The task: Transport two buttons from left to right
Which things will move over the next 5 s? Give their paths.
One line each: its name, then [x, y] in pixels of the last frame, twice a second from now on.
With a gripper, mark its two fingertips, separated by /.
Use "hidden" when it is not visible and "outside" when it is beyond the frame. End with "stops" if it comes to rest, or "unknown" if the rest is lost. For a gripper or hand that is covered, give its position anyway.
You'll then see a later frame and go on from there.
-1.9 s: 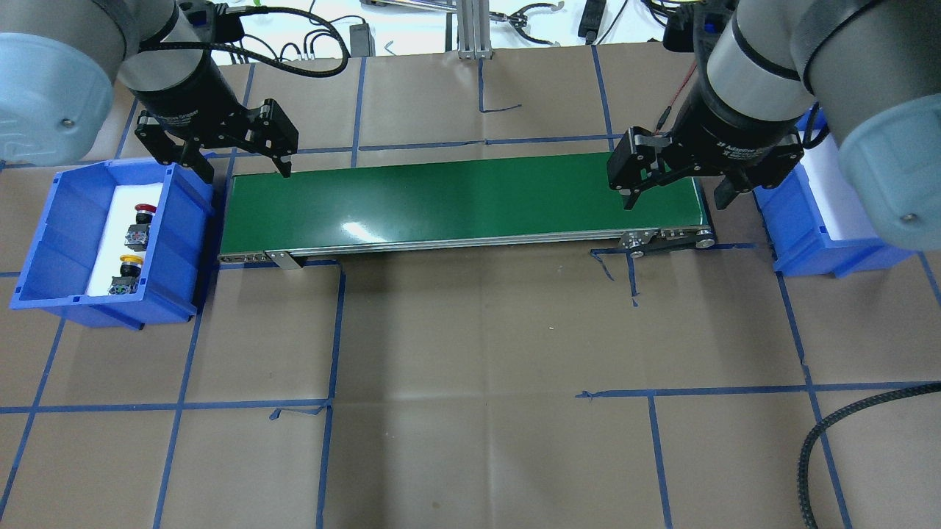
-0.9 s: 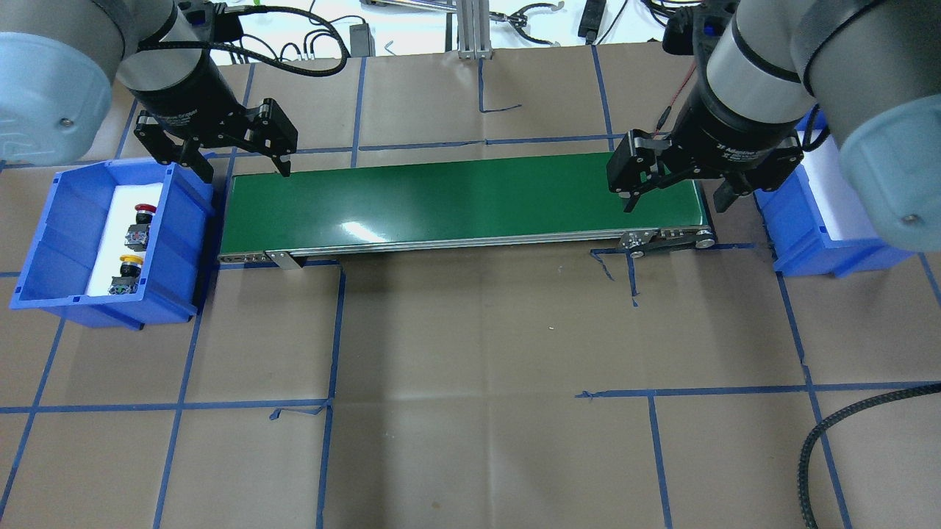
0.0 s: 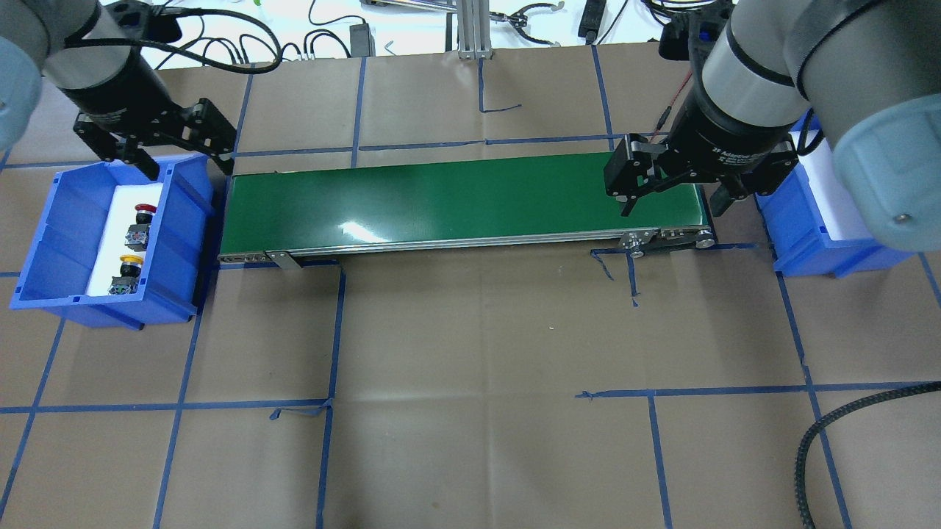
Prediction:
yellow-capped push button: [126, 275] [126, 275] [126, 275] [126, 275] [126, 275] [126, 275] [126, 275] [126, 275] [121, 271] [85, 244] [88, 211]
robot's left gripper: [155, 175]/[224, 169] [19, 200]/[84, 196] outside/[58, 212] [35, 235]/[92, 230] [70, 253]/[124, 249] [95, 266]/[146, 262] [112, 278]/[161, 276] [115, 280]/[159, 278] [124, 278]/[145, 276] [91, 253]/[114, 252] [43, 210]/[67, 208]
robot's right gripper: [626, 208]/[710, 209] [625, 217]/[708, 218] [625, 228]/[706, 228] [624, 222]/[705, 221] stops

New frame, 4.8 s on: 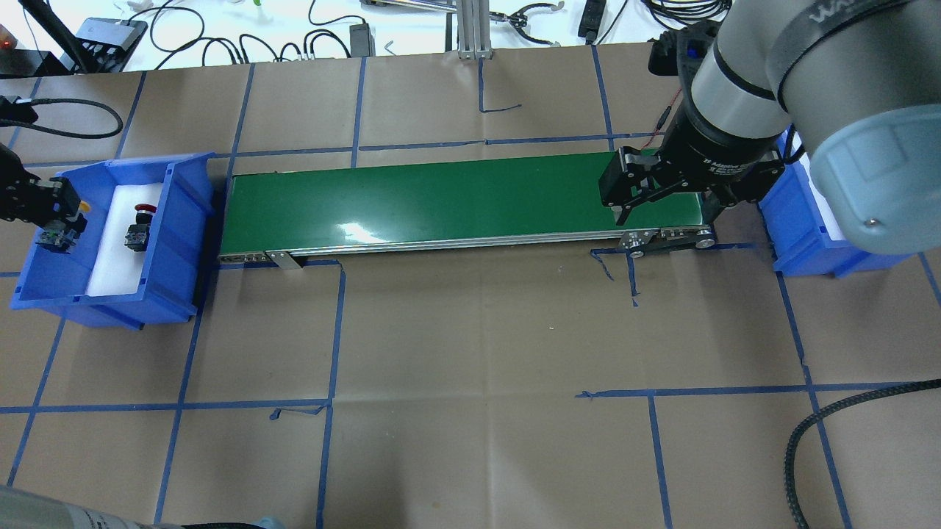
yellow-capped push button: [63, 228] [126, 185] [189, 143] [266, 168] [291, 190] [302, 204] [311, 206] [324, 204] [336, 204] [348, 202] [360, 201]
robot's left gripper: [56, 227]/[80, 225] [62, 177]/[87, 175] [180, 142]/[206, 139] [262, 170]/[286, 165] [284, 193]/[306, 189] [291, 205]/[313, 201] [269, 188]/[317, 178] [234, 158]/[293, 146] [181, 136]/[244, 127] [89, 149]/[149, 144] [47, 172]/[103, 169]

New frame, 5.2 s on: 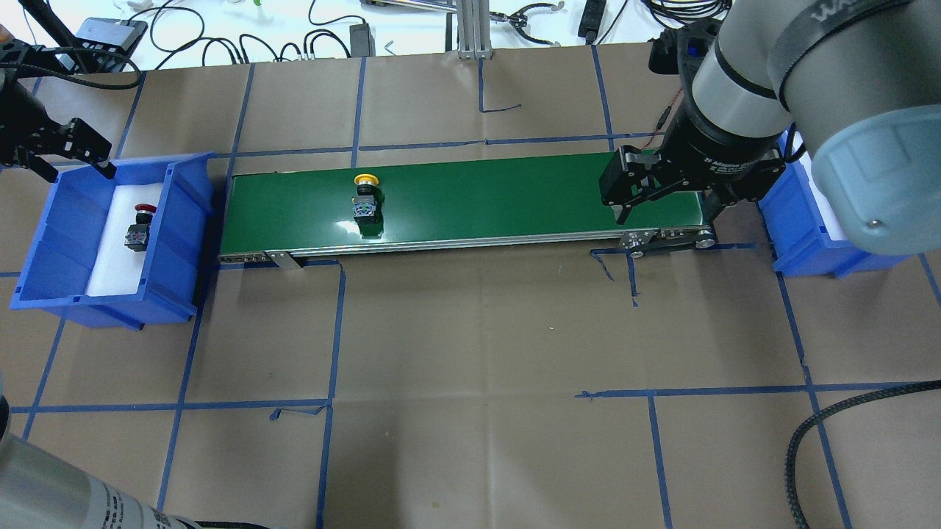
yellow-capped push button: [366, 200] [379, 200] [390, 198] [403, 197] [416, 196] [428, 196] [441, 195] [454, 194] [466, 193] [480, 192] [493, 191]
red-capped push button: [140, 228] [140, 228] [140, 228] [140, 228] [139, 227] [138, 225] [110, 208] [72, 186] [95, 166] [157, 154] [217, 162]
robot's left gripper: [55, 177]/[110, 174] [78, 185]/[130, 182] [105, 204]/[153, 201] [122, 224]/[169, 221] [126, 226]/[166, 224] [135, 225]/[156, 224] [105, 209]/[128, 208] [56, 186]/[82, 185] [81, 159]/[108, 159] [151, 148]/[179, 148] [210, 159]/[236, 159]

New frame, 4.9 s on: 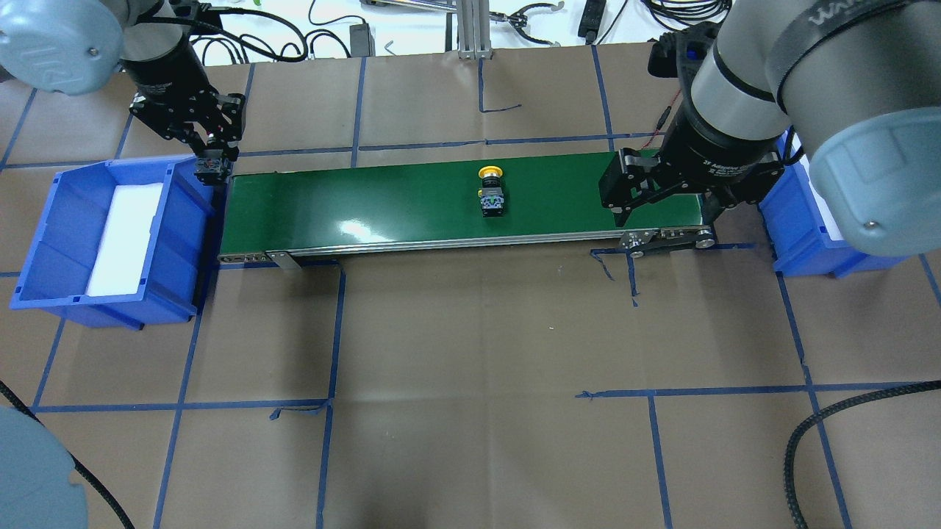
yellow-capped push button: [491, 191] [505, 191] [519, 190] [532, 189] [546, 188] [559, 187] [573, 185] [588, 184] [604, 181] [632, 161] [754, 128]
red-capped push button: [215, 160] [241, 183] [260, 198] [268, 202] [281, 207] [296, 206] [309, 204] [322, 204] [336, 204] [350, 203] [362, 201]
robot's left gripper: [206, 157]/[233, 157] [234, 181]/[259, 181] [253, 195]/[276, 194] [260, 200]/[283, 200] [259, 195]/[292, 193] [229, 169]/[285, 165] [216, 173]/[278, 167] [227, 190]/[296, 183] [220, 193]/[291, 188] stops
robot's right gripper: [621, 218]/[701, 217] [621, 218]/[701, 217] [616, 209]/[694, 208] [601, 181]/[671, 180] [589, 174]/[653, 174] [579, 169]/[638, 170] [568, 164]/[624, 165] [566, 181]/[619, 181] [574, 195]/[615, 195] [619, 175]/[644, 173] [744, 137]/[773, 134]

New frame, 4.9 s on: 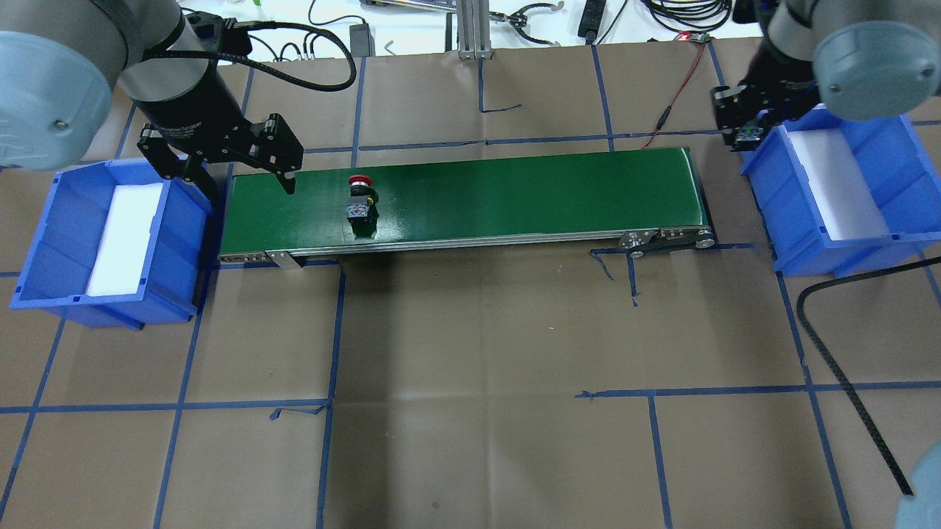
yellow-capped push button: [747, 126] [821, 142] [869, 161] [844, 194] [834, 214] stops
red-capped push button: [360, 201] [374, 200] [387, 199] [400, 198] [413, 198] [425, 196] [437, 195] [449, 195] [462, 194] [475, 193] [488, 192]
robot's right gripper: [729, 138]/[757, 135] [851, 152]/[878, 147] [862, 174]/[886, 170] [832, 211]/[854, 207] [823, 231]/[845, 228] [822, 231]/[848, 227] [832, 212]/[865, 207] [854, 170]/[905, 167] [811, 129]/[875, 121] [687, 112]/[756, 108] [614, 125]/[684, 123]

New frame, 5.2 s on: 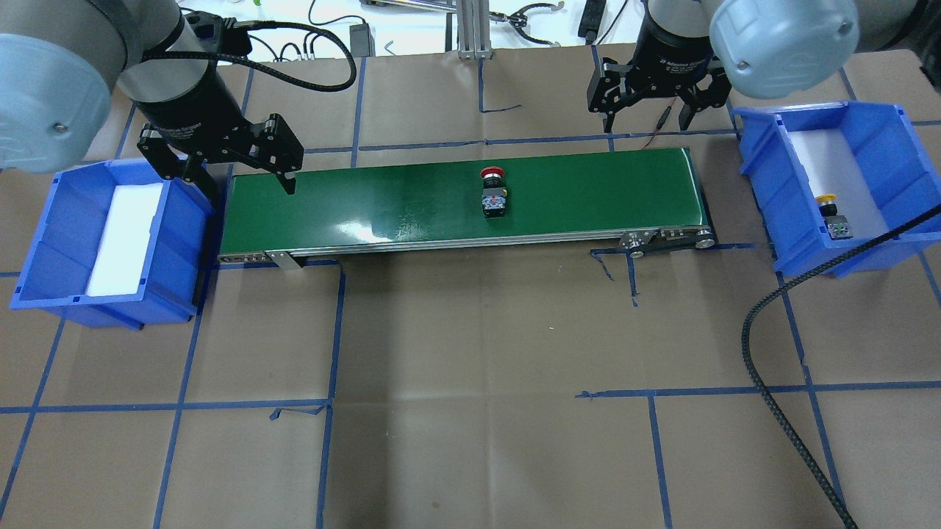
red-capped push button: [494, 191] [507, 191] [520, 190] [534, 190] [546, 188] [560, 187] [573, 186] [587, 185] [601, 185] [631, 172] [722, 131]
robot's right gripper: [611, 126]/[680, 124] [609, 128]/[678, 126] [607, 151]/[675, 150] [603, 165]/[668, 165] [595, 168]/[657, 170] [579, 167]/[638, 170] [572, 169]/[626, 172] [564, 174]/[615, 179] [575, 199]/[612, 202] [598, 195]/[622, 197] [716, 146]/[744, 145]

